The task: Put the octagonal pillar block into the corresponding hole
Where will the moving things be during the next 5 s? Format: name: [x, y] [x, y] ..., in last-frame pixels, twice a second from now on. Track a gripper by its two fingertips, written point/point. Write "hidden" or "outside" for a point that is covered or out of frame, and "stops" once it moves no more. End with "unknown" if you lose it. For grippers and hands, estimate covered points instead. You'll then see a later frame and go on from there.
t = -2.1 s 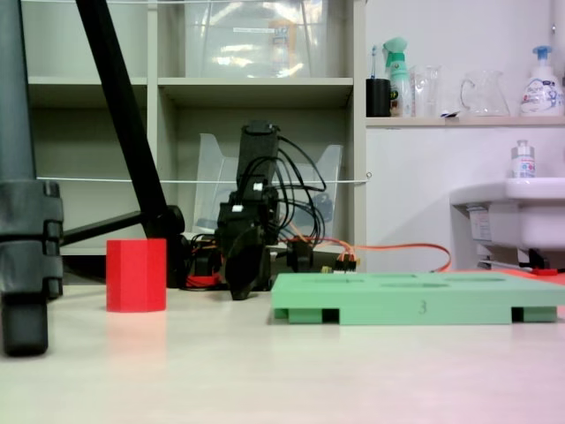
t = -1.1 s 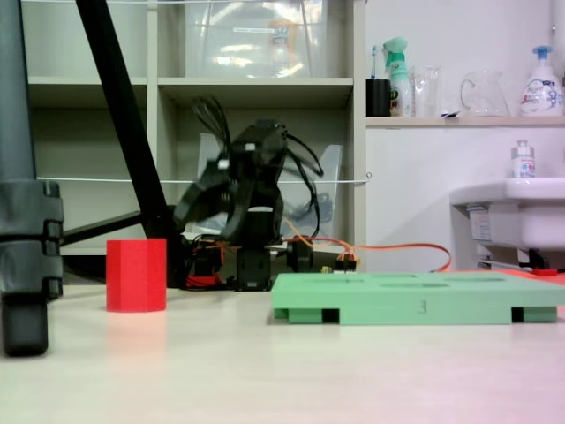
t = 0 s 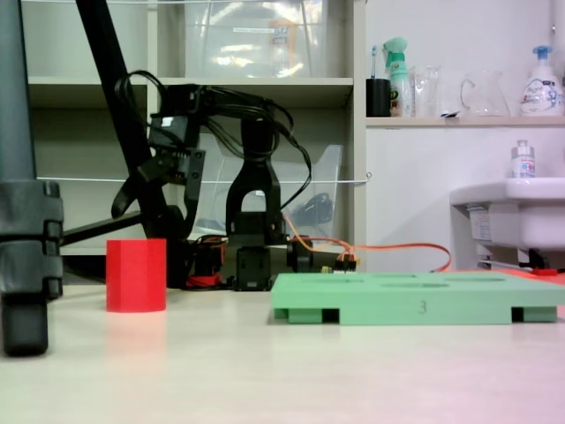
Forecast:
red octagonal block: [136, 275] [136, 275] [135, 275] [126, 276] [127, 276] [138, 276] [147, 277] [144, 277] [144, 277] [143, 276] [149, 265]
black robot gripper: [116, 216]/[184, 238] [107, 227]/[177, 247] [101, 242]/[170, 262] [92, 242]/[162, 266] [94, 242]/[163, 265] [104, 247]/[172, 263] [112, 245]/[180, 260] [105, 217]/[182, 254] [112, 247]/[181, 272] [115, 260]/[179, 280] [114, 246]/[185, 268]

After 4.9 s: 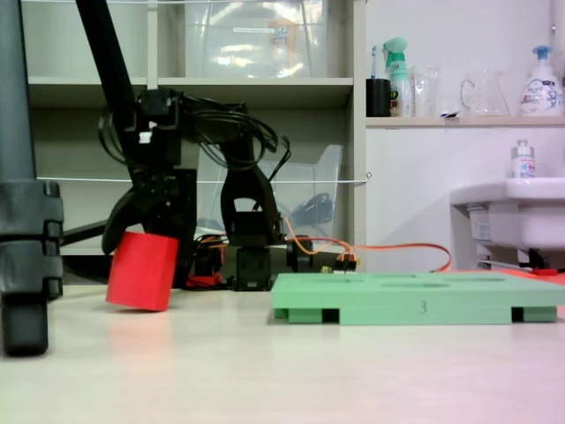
red octagonal block: [142, 271] [174, 242] [289, 212] [374, 231] [393, 234] [410, 243] [410, 247] [410, 251] stops
black robot gripper: [108, 253]/[179, 275] [137, 222]/[208, 240] [251, 196]/[326, 201] [330, 221]/[409, 215] [348, 227]/[426, 216] [364, 240]/[442, 226] [365, 246]/[442, 229] [365, 250]/[443, 235] [364, 251]/[444, 240] stops

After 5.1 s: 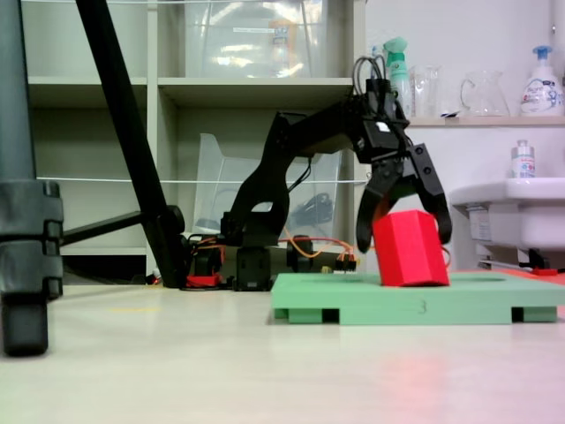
black robot gripper: [363, 252]/[444, 243] [363, 256]/[445, 248] [369, 251]/[448, 241] [372, 249]/[449, 237] [372, 248]/[449, 237] [371, 247]/[448, 236] [373, 232]/[451, 222] [374, 236]/[453, 228] [375, 239]/[453, 232] [375, 242]/[452, 236] [376, 246]/[452, 240]

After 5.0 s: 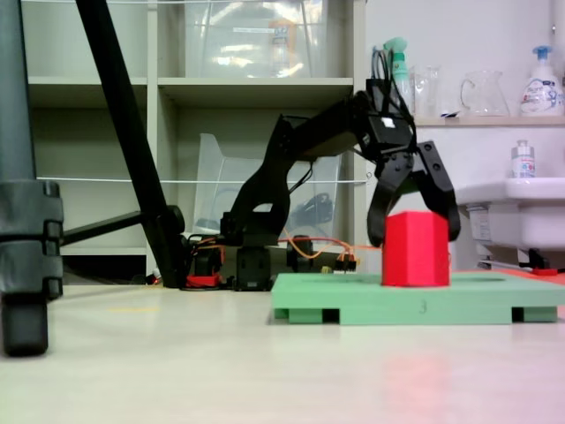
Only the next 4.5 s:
red octagonal block: [416, 254] [414, 266] [412, 276] stops
black robot gripper: [376, 246]/[452, 240] [363, 184]/[427, 191] [340, 128]/[385, 149] [278, 131]/[286, 162] [241, 266]/[247, 270] [245, 296]/[249, 296] stops

